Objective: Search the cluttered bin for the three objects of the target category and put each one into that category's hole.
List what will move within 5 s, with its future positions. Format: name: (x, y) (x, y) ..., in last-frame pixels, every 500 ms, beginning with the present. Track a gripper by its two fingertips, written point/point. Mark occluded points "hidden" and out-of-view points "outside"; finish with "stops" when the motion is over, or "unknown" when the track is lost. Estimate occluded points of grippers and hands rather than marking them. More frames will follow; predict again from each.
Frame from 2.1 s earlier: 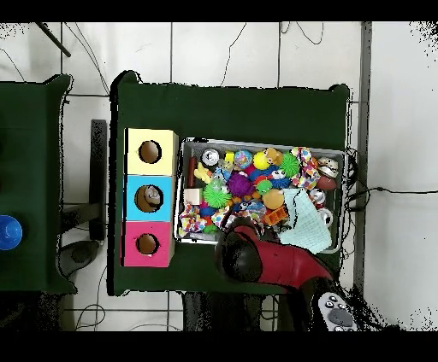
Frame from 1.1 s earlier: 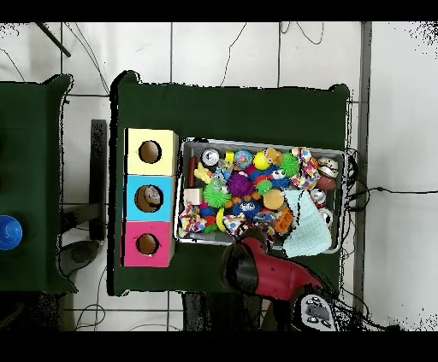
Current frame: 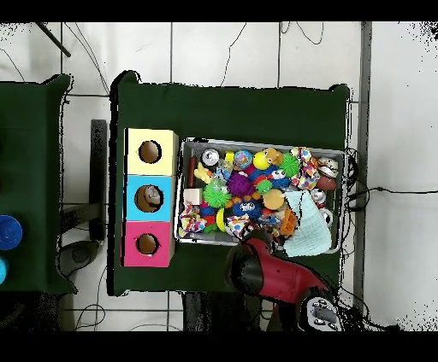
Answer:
crushed blue can: (268, 221) (269, 214) (267, 207) (266, 206) (265, 206) stops
gripper: (260, 222)/(271, 228) (264, 216)/(274, 223) (263, 207)/(273, 214) (256, 202)/(266, 210) (254, 201)/(263, 210) (252, 203)/(260, 213) (261, 207)/(268, 218) (272, 210)/(279, 222) (278, 212)/(285, 224) (280, 208)/(286, 219) (273, 204)/(280, 216)

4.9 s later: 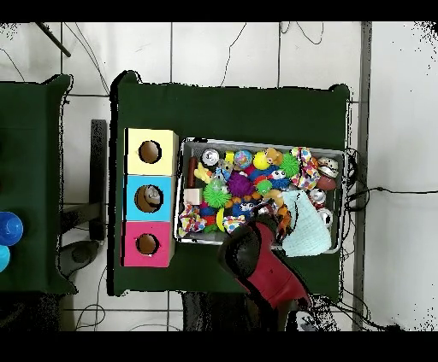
gripper: (277, 205)/(284, 216) (270, 207)/(277, 219) (276, 201)/(283, 213) (280, 191)/(287, 203) (280, 183)/(287, 195) (279, 182)/(286, 194) (278, 183)/(285, 195) (272, 187)/(279, 198) (271, 189)/(277, 200) (261, 198)/(267, 210) (263, 199)/(269, 210)

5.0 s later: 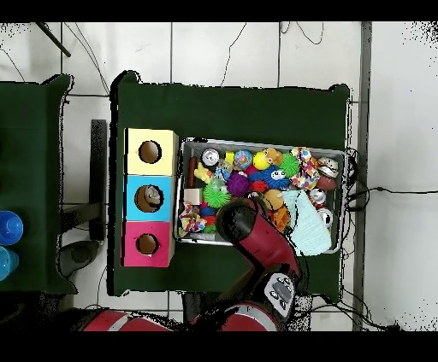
crushed blue can: hidden hidden hidden hidden hidden (259, 214) (259, 216) (258, 219) (258, 223) stops
gripper: (263, 199)/(269, 210) (267, 200)/(273, 211) (266, 199)/(273, 210) (266, 199)/(272, 210) (265, 198)/(271, 209) (261, 196)/(267, 207) (256, 196)/(263, 207) (251, 203)/(258, 214) (254, 209)/(261, 220) (254, 216)/(260, 227) (258, 220)/(264, 232)

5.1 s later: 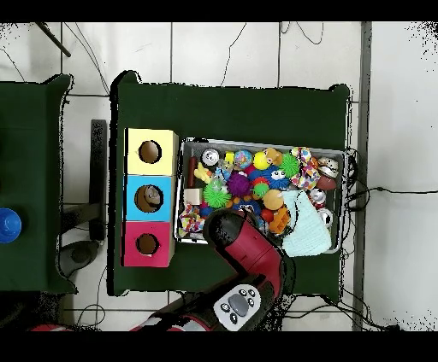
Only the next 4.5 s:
gripper: (258, 220)/(264, 232) (258, 220)/(264, 232) (261, 218)/(266, 230) (268, 216)/(272, 228) (264, 216)/(269, 228) (256, 219)/(260, 231) (252, 229)/(252, 229) (248, 230)/(248, 230) (255, 224)/(255, 224) (260, 227)/(260, 227)

